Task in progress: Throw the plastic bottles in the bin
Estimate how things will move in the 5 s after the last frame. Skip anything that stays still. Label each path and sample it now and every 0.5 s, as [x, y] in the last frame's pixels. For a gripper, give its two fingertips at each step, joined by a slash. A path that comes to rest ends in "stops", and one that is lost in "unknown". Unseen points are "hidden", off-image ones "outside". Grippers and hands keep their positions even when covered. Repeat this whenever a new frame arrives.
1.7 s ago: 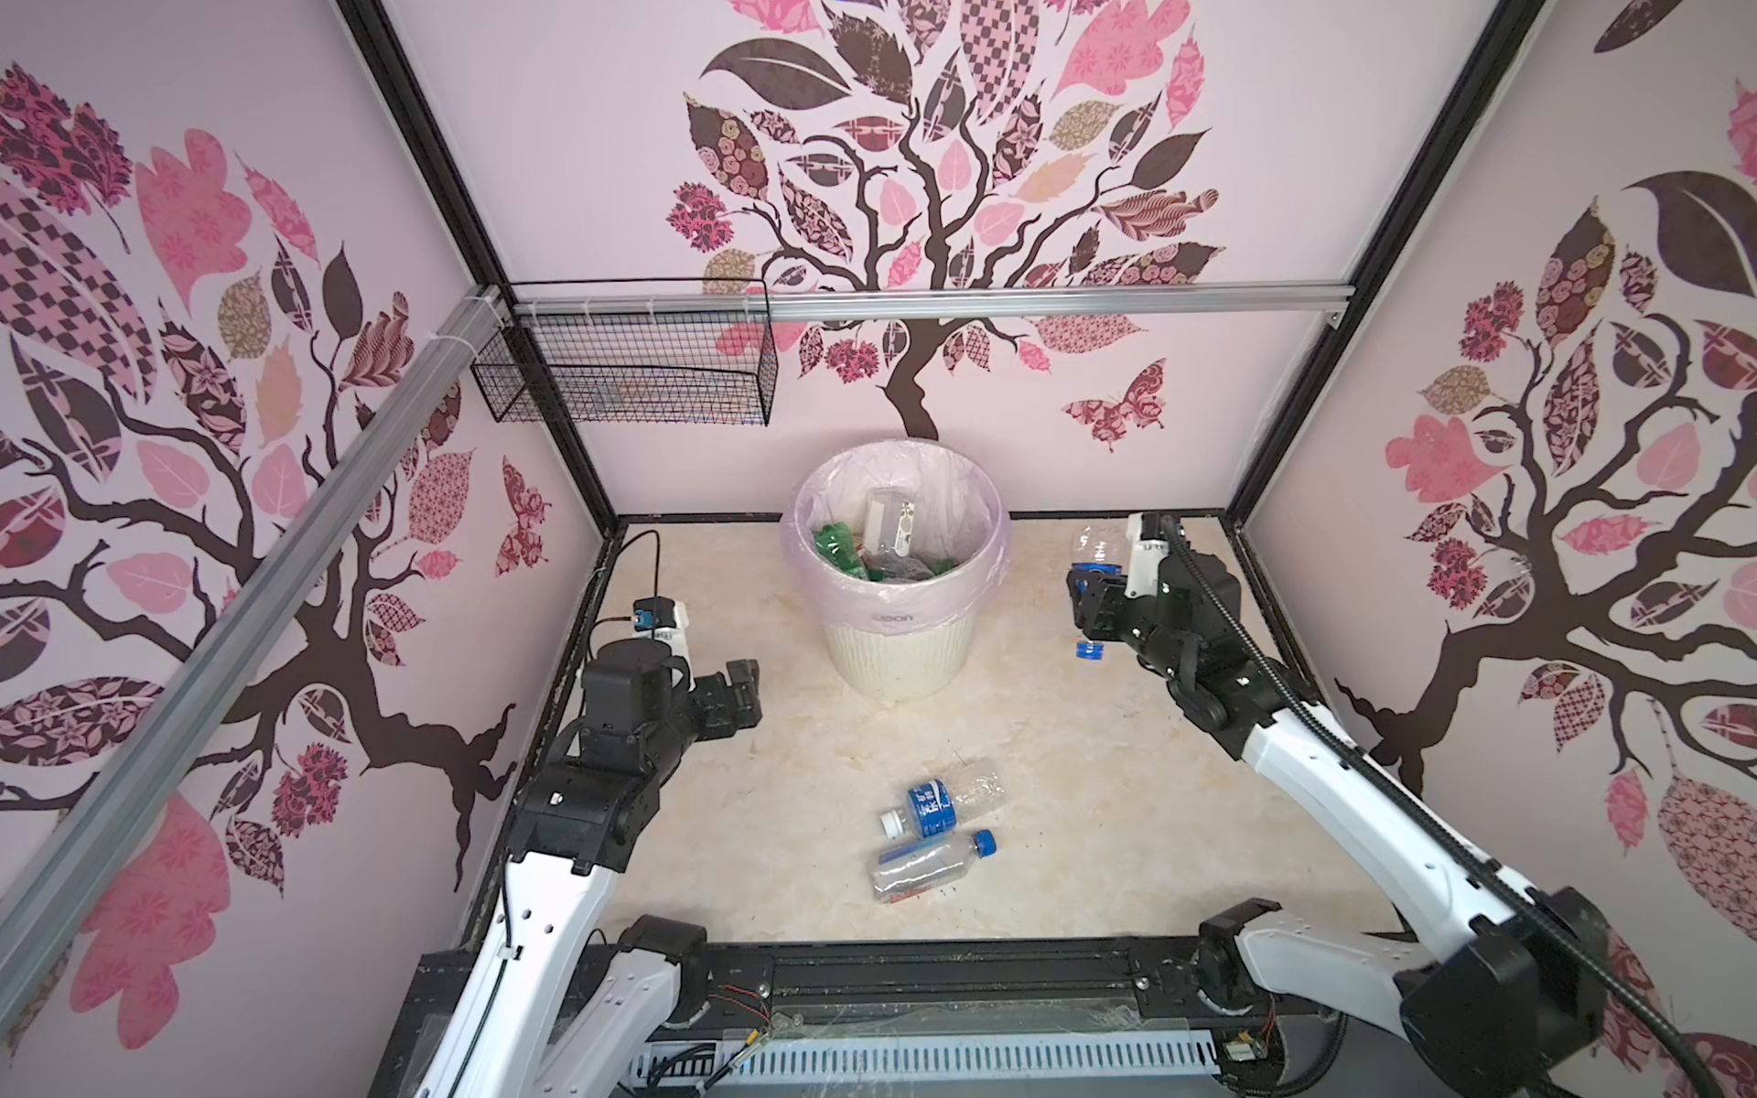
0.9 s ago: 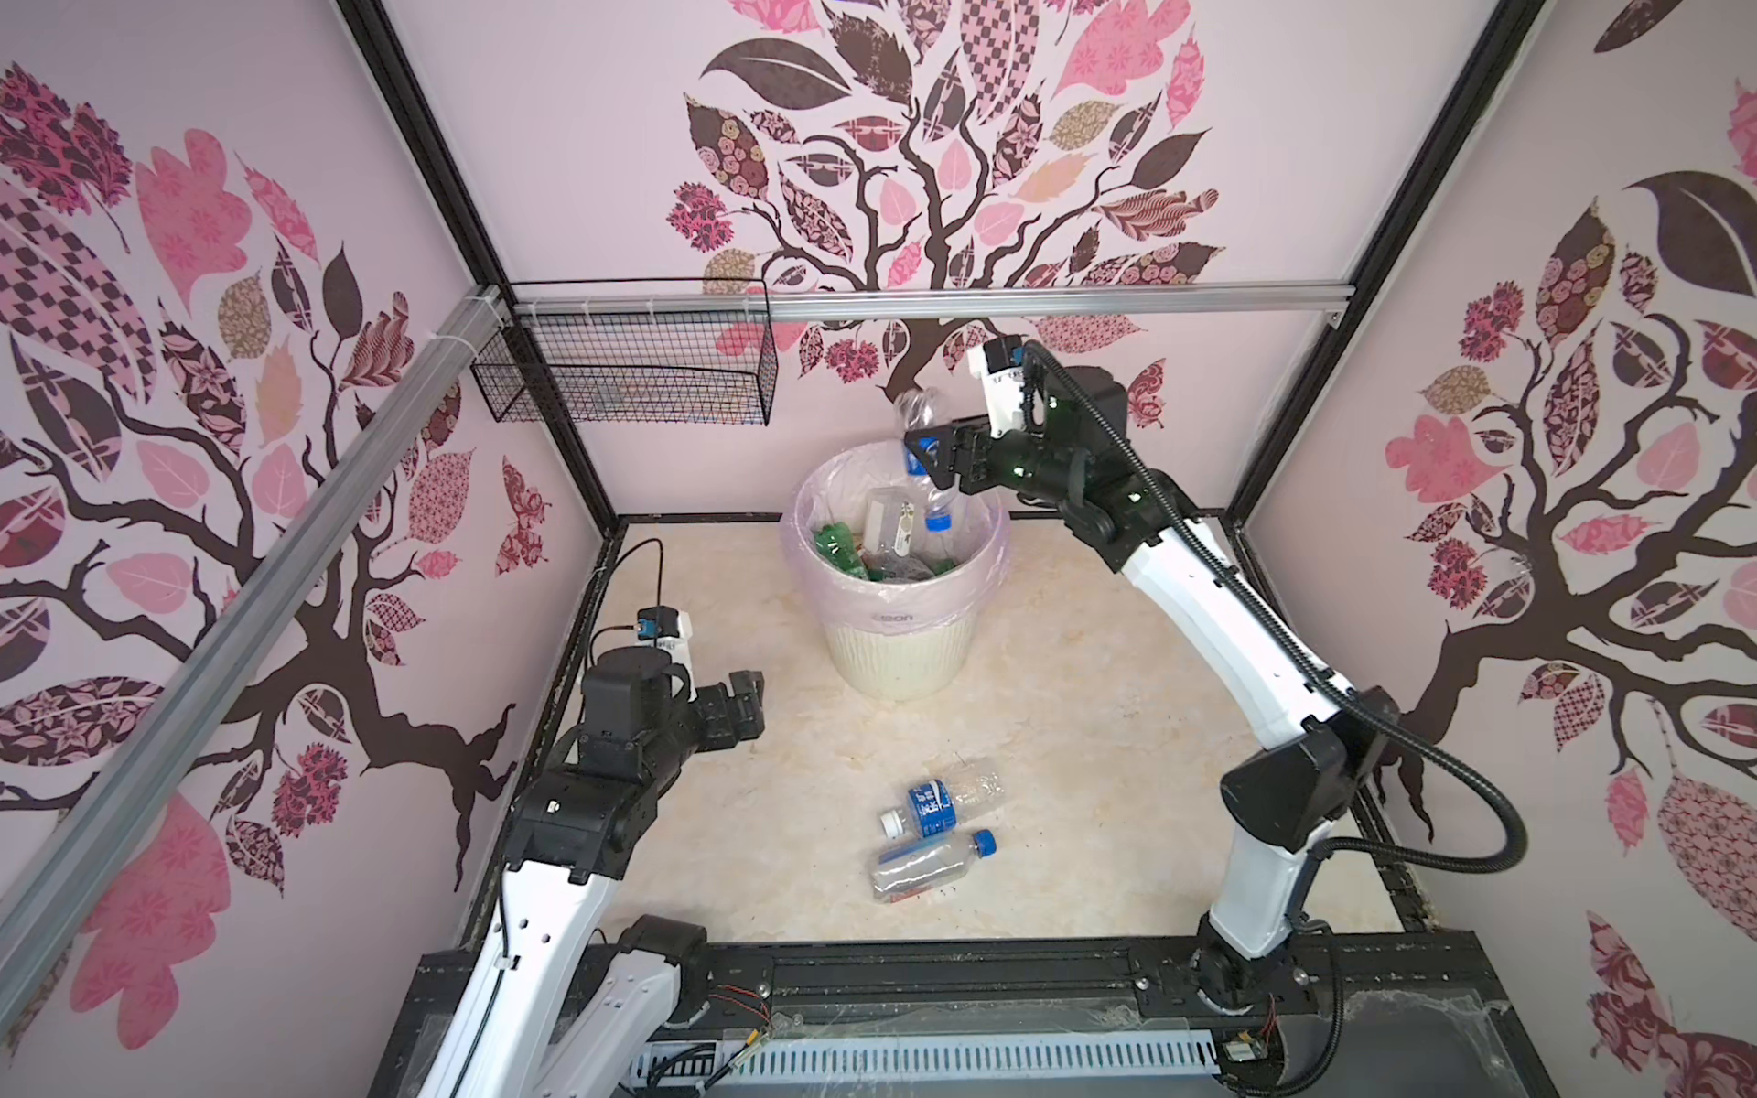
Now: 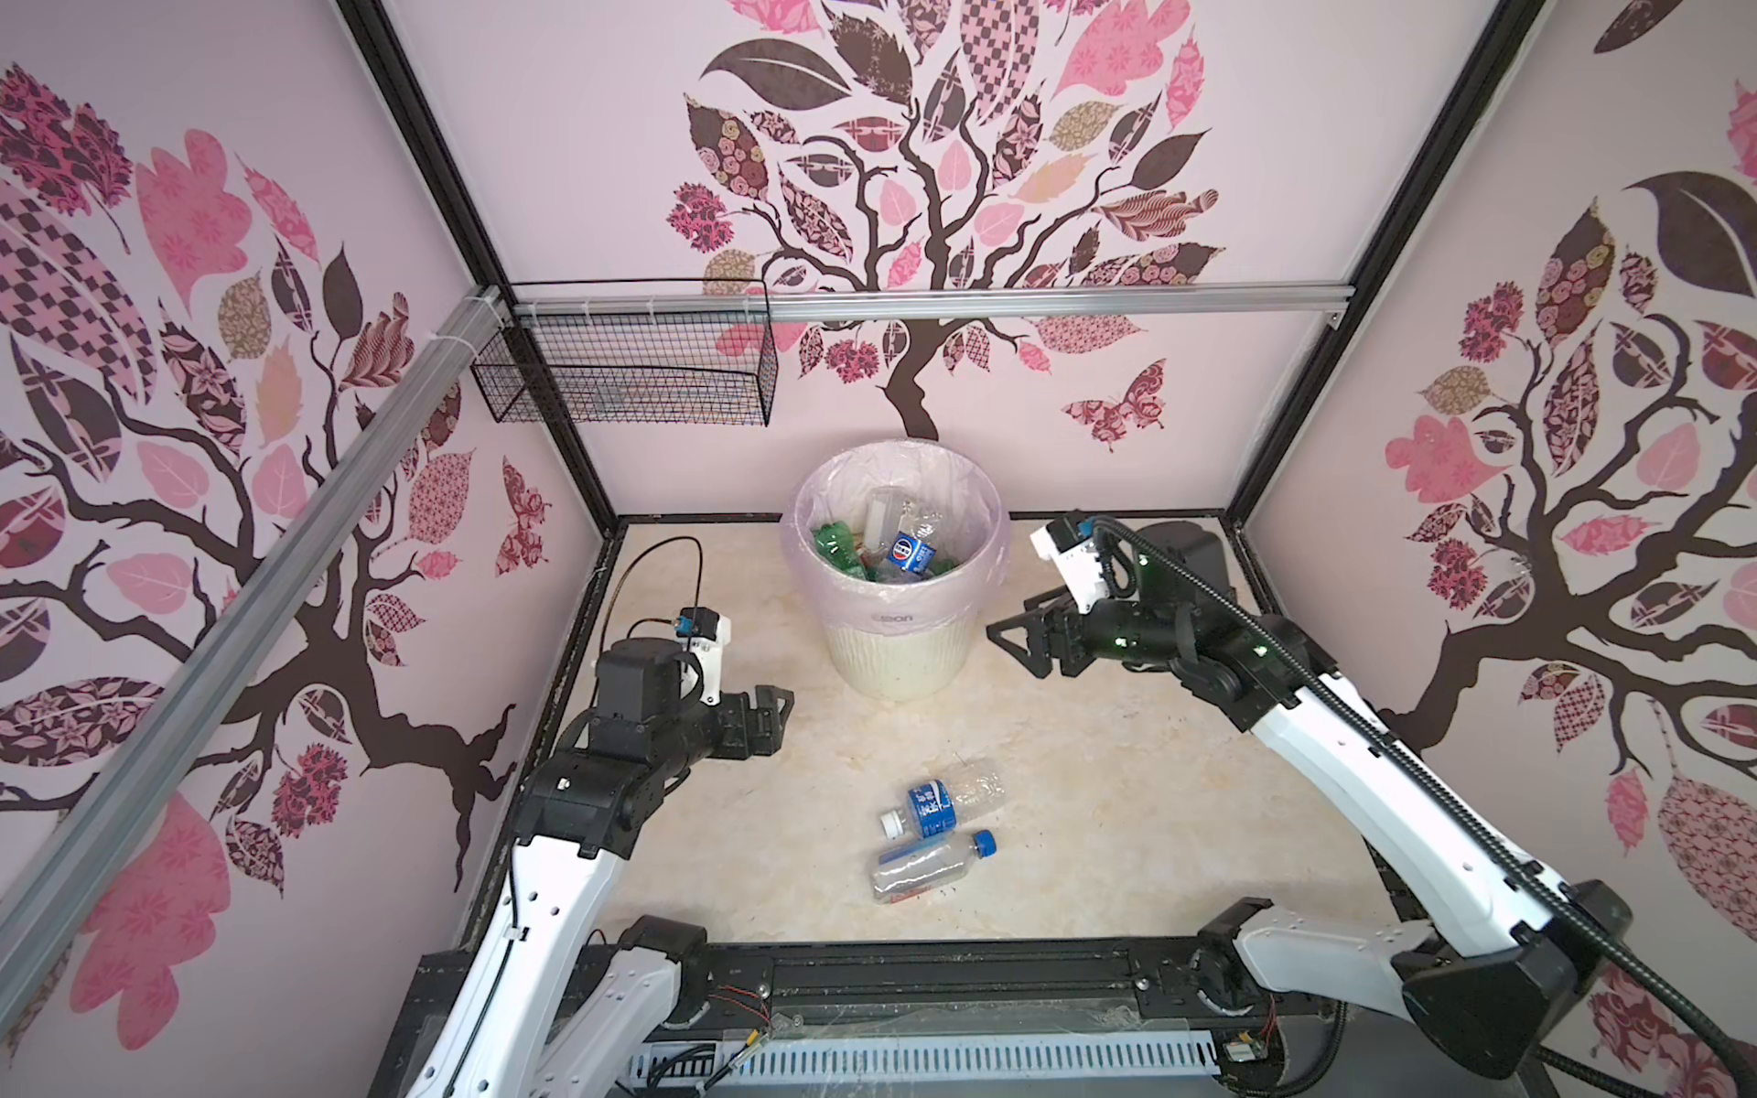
blue-label bottle with white cap: [944, 802] [944, 802] [944, 802] [943, 800] [940, 790] [944, 774] [951, 756] [975, 719] [1062, 634] [992, 585] [897, 544]
right gripper: [991, 634]/[1029, 604] [983, 700]/[1003, 665] [975, 765]/[976, 725] [968, 818]/[956, 774] [959, 815]/[961, 772] [950, 799]/[961, 761] [954, 780]/[967, 747] [972, 741]/[991, 716] [1051, 662]/[1084, 648] [995, 609]/[1004, 584] [923, 561]/[902, 523]

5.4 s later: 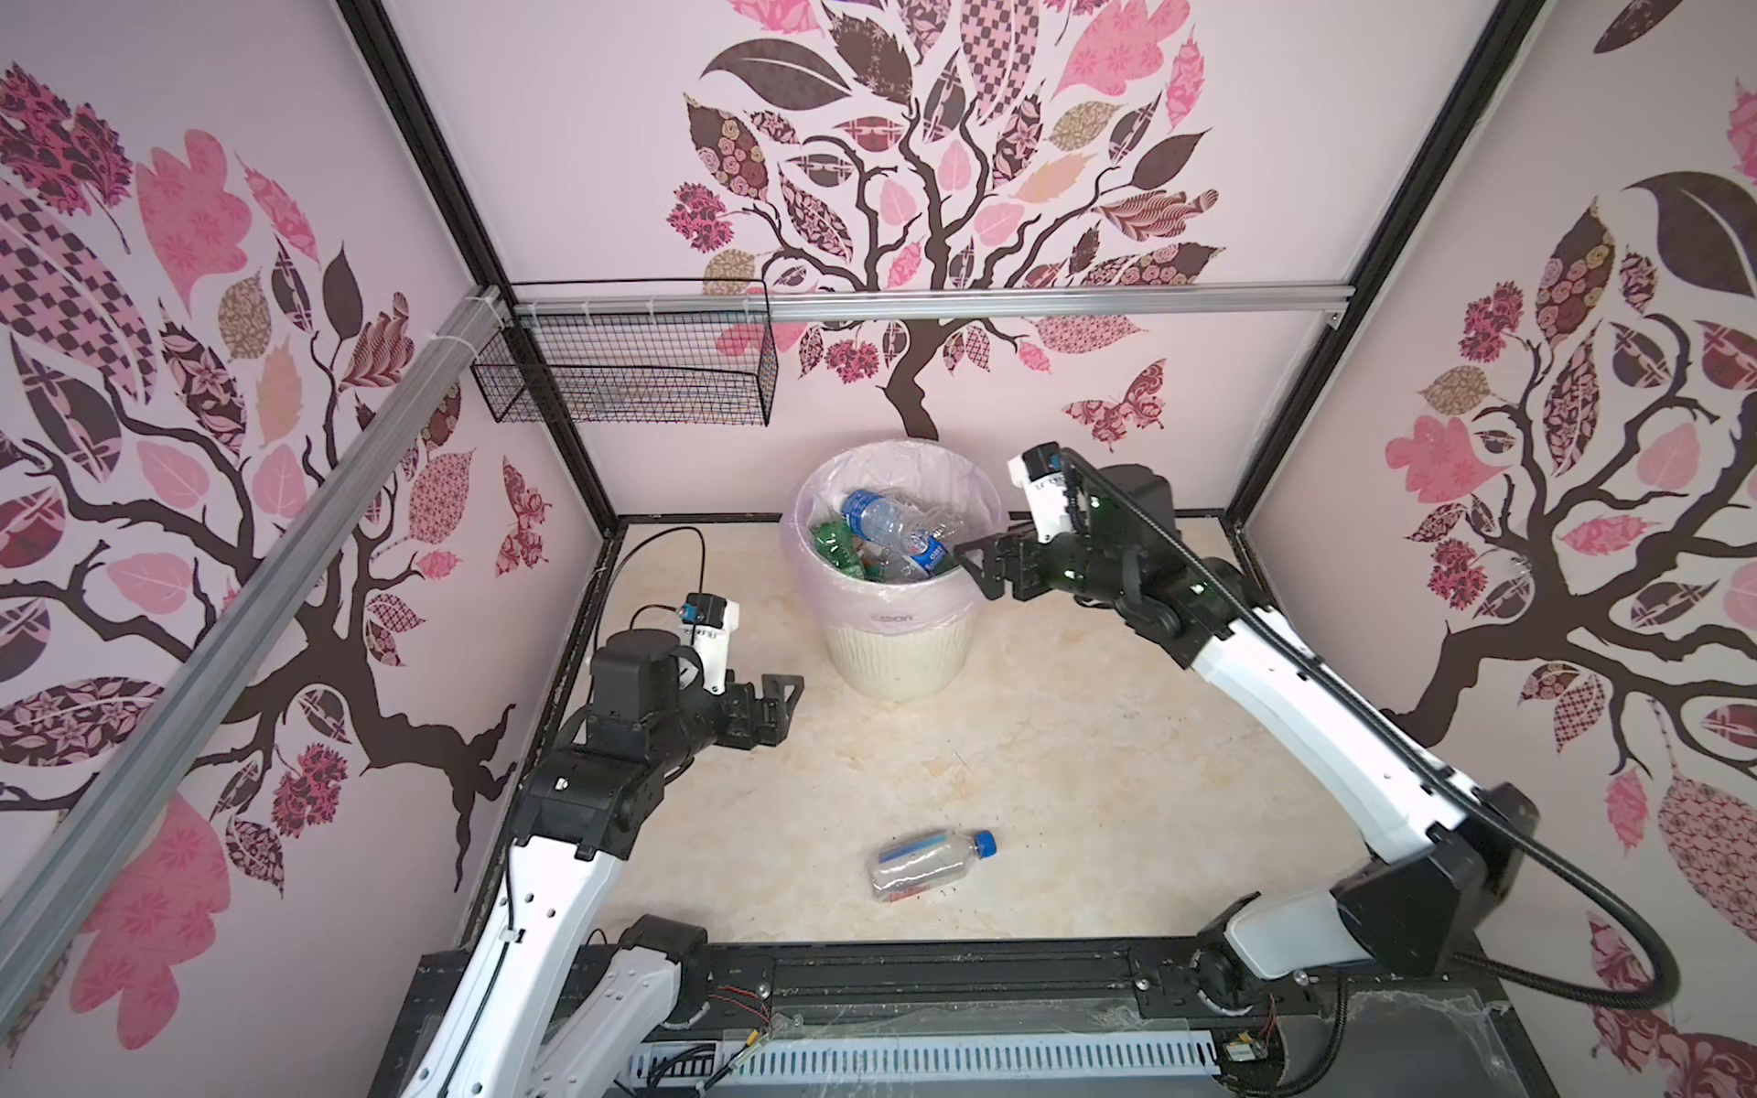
Pepsi bottle with blue cap: [931, 544] [931, 544] [931, 544] [931, 544] [931, 544] [931, 544] [931, 544] [932, 542] [958, 527] stops
clear bottle with blue cap: [931, 862] [931, 862] [931, 862] [931, 862] [928, 863] [912, 831] [875, 701] [854, 563] [897, 560] stops
left gripper: [782, 738]/[802, 681] [835, 785]/[878, 736] [905, 848]/[946, 811] [928, 892]/[952, 849] [937, 897]/[942, 849] [921, 858]/[902, 821] [888, 731]/[855, 712] [870, 599]/[837, 581] [934, 537]/[938, 487] [778, 597]/[770, 543] [761, 653]/[705, 626]
right gripper: [983, 590]/[955, 552] [1057, 642]/[1040, 593] [1076, 659]/[1063, 615] [1076, 659]/[1066, 615] [1076, 663]/[1068, 619] [1076, 667]/[1068, 623] [1076, 667]/[1070, 623] [1077, 668]/[1071, 623] [1087, 675]/[1076, 628] [1086, 673]/[1082, 629] [1110, 682]/[1167, 670]

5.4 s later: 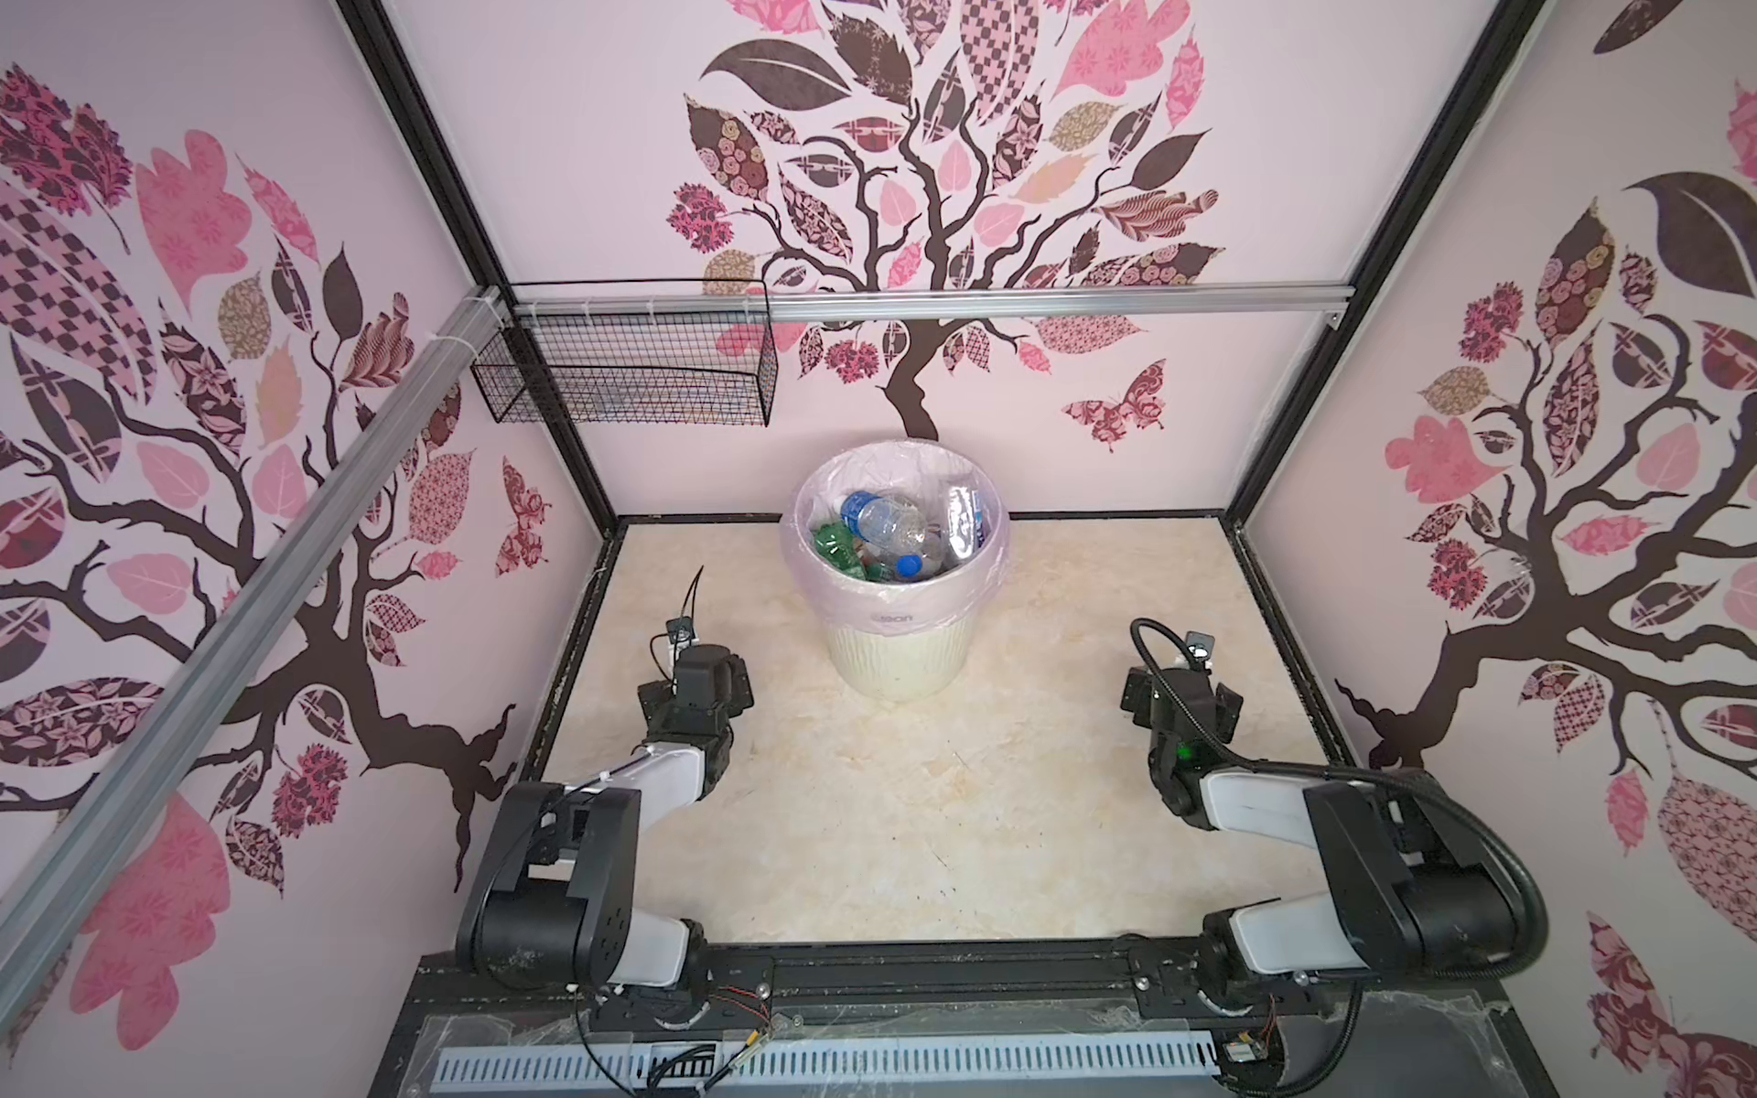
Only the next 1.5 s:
left gripper: [747, 697]/[653, 692] [741, 653]/[641, 670] stops

